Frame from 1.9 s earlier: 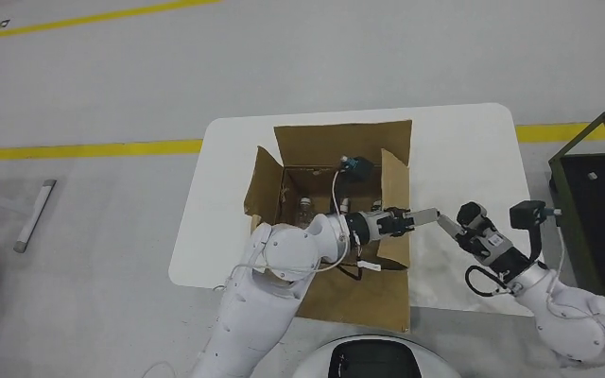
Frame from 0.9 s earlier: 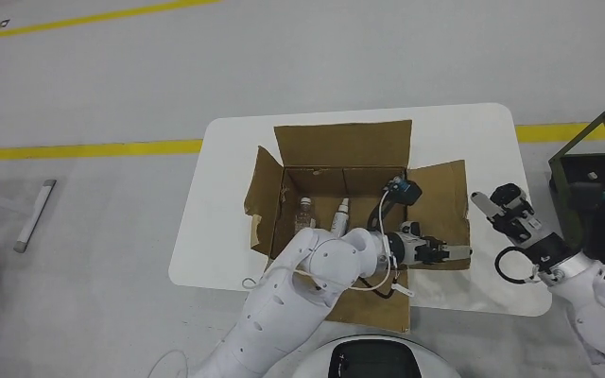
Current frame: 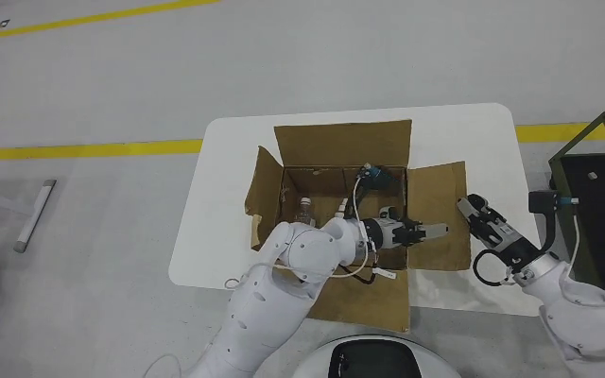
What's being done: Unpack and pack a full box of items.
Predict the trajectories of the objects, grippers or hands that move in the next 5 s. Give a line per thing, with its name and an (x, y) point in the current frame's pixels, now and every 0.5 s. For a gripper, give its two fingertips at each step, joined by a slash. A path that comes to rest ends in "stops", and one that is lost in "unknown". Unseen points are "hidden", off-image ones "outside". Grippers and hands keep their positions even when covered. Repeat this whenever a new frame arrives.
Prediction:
cardboard box: (348, 217) (352, 217) (353, 216) (353, 216) (351, 217) (350, 217) (358, 213) (381, 201) (377, 201) (373, 201) (369, 204)
clear plastic water bottle: (303, 225) hidden hidden hidden hidden hidden hidden (326, 201) (342, 193) (357, 185) (358, 184)
small white spray bottle: (340, 221) (344, 220) (345, 219) (344, 220) (343, 221) (342, 221) (348, 218) (367, 211) (364, 210) (362, 210) (359, 211)
round metal flange: hidden (359, 236) (359, 236) (358, 236) (357, 237) (357, 237) (362, 234) (381, 226) (378, 225) (375, 224) (371, 226)
robot's left gripper: (393, 218)/(449, 231) (326, 202)/(380, 226) (303, 215)/(355, 231) (305, 216)/(356, 234) (287, 220)/(337, 236) (294, 227)/(323, 237) (305, 221)/(329, 229) (293, 195)/(322, 203) (282, 191)/(282, 191) (310, 189)/(327, 195) (331, 185)/(378, 228)
robot's right gripper: (457, 199)/(457, 199) (464, 196)/(465, 196) (464, 199)/(464, 199) (461, 200)/(461, 200) (461, 201)/(461, 201) (458, 202)/(458, 202) (466, 196)/(467, 196) (502, 179)/(502, 179) (503, 181)/(503, 181) (488, 187)/(488, 187) (473, 197)/(473, 196)

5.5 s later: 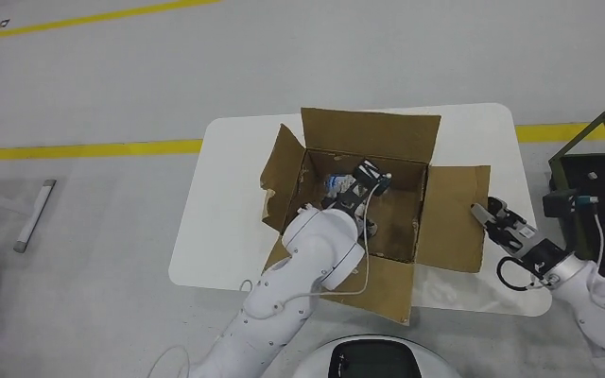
cardboard box: (365, 207) (364, 208) (363, 208) (362, 209) (372, 213) (383, 217) stops
clear plastic water bottle: (354, 185) (354, 186) (354, 186) (354, 186) (361, 190) (368, 195) stops
small white spray bottle: (356, 214) (355, 214) (355, 215) (354, 215) (362, 218) (371, 221) (371, 220) hidden hidden hidden (371, 221)
round metal flange: (367, 228) (366, 228) (365, 229) (364, 230) (373, 233) (383, 237) stops
robot's left gripper: (328, 190)/(375, 232) (318, 194)/(368, 233) (318, 195)/(368, 235) (318, 195)/(368, 235) (318, 195)/(368, 235) (318, 195)/(368, 235) (325, 194)/(373, 237) (364, 188)/(391, 244) (361, 183)/(387, 238) (352, 178)/(378, 231) (349, 176)/(368, 219)
robot's right gripper: (469, 206)/(476, 203) (458, 234)/(480, 223) (452, 227)/(459, 223) (449, 229)/(449, 229) (467, 242)/(467, 241) (481, 224)/(481, 224) (492, 213)/(488, 215) (495, 217)/(486, 220) (506, 211)/(483, 221) (482, 207)/(473, 214) (477, 206)/(473, 209)

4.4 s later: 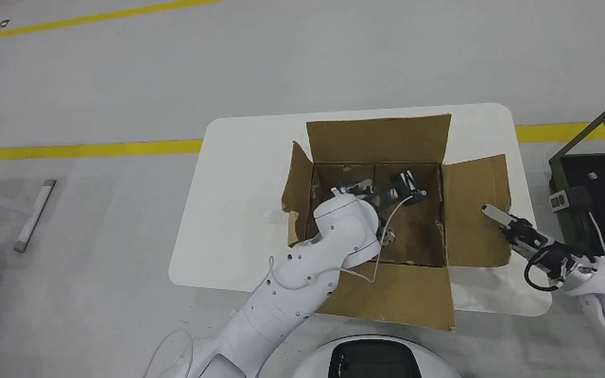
cardboard box: (383, 215) (382, 215) (381, 215) (380, 215) (378, 214) (377, 214) (376, 211) (381, 206) (392, 197) stops
clear plastic water bottle: (367, 194) (366, 194) (366, 194) (365, 194) (363, 194) hidden hidden (378, 181) (387, 169) (346, 153) (307, 148)
small white spray bottle: hidden hidden (371, 221) (370, 221) (371, 222) (371, 221) (372, 219) (375, 215) (382, 208) stops
round metal flange: (384, 235) (383, 235) (383, 235) (382, 235) (381, 235) (381, 236) (382, 235) (386, 230) (394, 221) stops
robot's left gripper: (357, 180)/(383, 234) (347, 176)/(369, 222) (346, 179)/(365, 219) (346, 182)/(361, 215) (344, 181)/(360, 220) (344, 185)/(357, 220) (346, 192)/(355, 215) (356, 182)/(368, 205) (366, 171)/(382, 198) (318, 150)/(339, 173) (281, 142)/(308, 161)
robot's right gripper: (486, 208)/(473, 217) (477, 206)/(474, 209) (477, 206)/(474, 209) (475, 207)/(473, 208) (472, 207)/(471, 209) (471, 207)/(470, 208) (470, 208)/(470, 208) (478, 200)/(478, 200) (492, 194)/(491, 194) (489, 197)/(488, 197) (486, 199)/(486, 199)

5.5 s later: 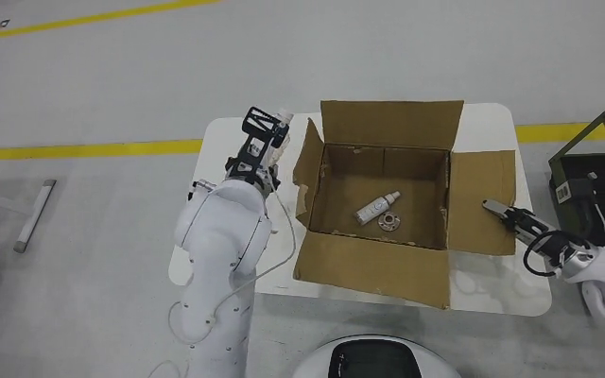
cardboard box: (386, 198) (385, 198) (384, 198) (384, 198) (384, 198) (397, 187) (393, 184) (391, 187) (390, 188) (388, 188) (391, 193)
clear plastic water bottle: (272, 147) (264, 192) (255, 236) (264, 249) (270, 252) stops
round metal flange: (389, 221) (388, 221) (387, 221) (387, 221) (387, 221) (399, 215) (395, 212) (394, 213) (393, 214) (391, 214) (391, 218)
robot's left gripper: (244, 153)/(274, 168) (224, 206)/(250, 216) (238, 242)/(263, 246) (247, 256)/(271, 257) (242, 257)/(286, 260) (240, 241)/(290, 255) (245, 188)/(306, 208) (253, 145)/(320, 176) (282, 156)/(337, 187) (293, 177)/(328, 189) (313, 198)/(314, 198)
robot's right gripper: (482, 201)/(482, 201) (479, 203)/(479, 203) (480, 203)/(480, 203) (480, 203)/(480, 203) (480, 203)/(480, 203) (495, 183)/(495, 183) (490, 180)/(490, 180) (488, 186)/(488, 186) (488, 190)/(488, 190) (485, 190)/(485, 190) (487, 185)/(487, 185)

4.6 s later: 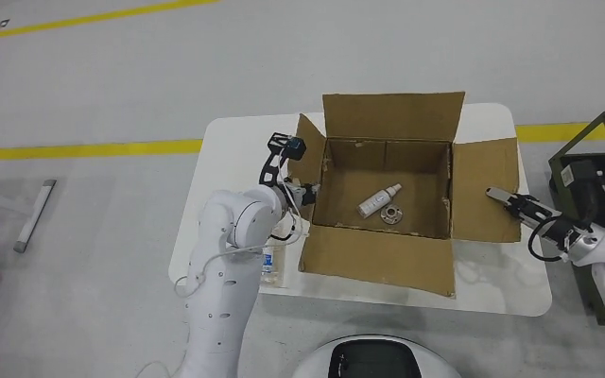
cardboard box: (388, 188) (391, 195) (389, 211) (383, 206) stops
small white spray bottle: (378, 200) (378, 209) (378, 224) (364, 214) (368, 216) stops
round metal flange: (390, 215) (391, 219) (392, 233) (386, 229) stops
robot's left gripper: (297, 181)/(321, 189) (316, 201)/(316, 201) (325, 227)/(326, 227) (282, 217)/(333, 226) (240, 216)/(298, 224) (239, 203)/(299, 214) (238, 189)/(299, 203) stops
robot's right gripper: (486, 190)/(486, 190) (487, 186)/(487, 186) (484, 190)/(484, 191) (480, 189)/(480, 190) (479, 190)/(479, 190) (493, 174)/(491, 183) (540, 149)/(519, 167) (415, 196)/(421, 198) (408, 205)/(408, 205) (390, 198)/(391, 198) (384, 197)/(384, 198)

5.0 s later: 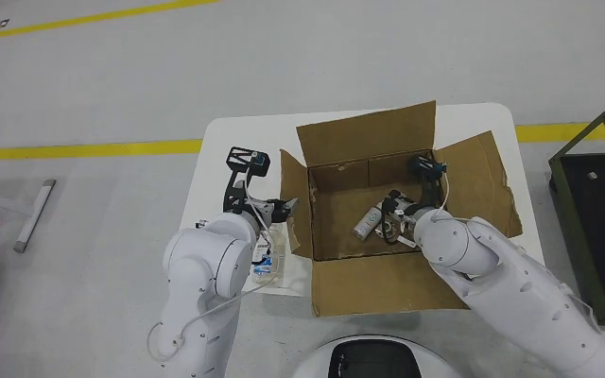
robot's right gripper: (384, 197)/(384, 198) (382, 199)/(382, 199) (371, 195)/(372, 195) (347, 189)/(390, 205) (338, 192)/(387, 209) (343, 201)/(372, 211) (339, 202)/(374, 213) (329, 198)/(377, 212) (333, 201)/(378, 214) (333, 199)/(380, 213) (339, 204)/(381, 215)

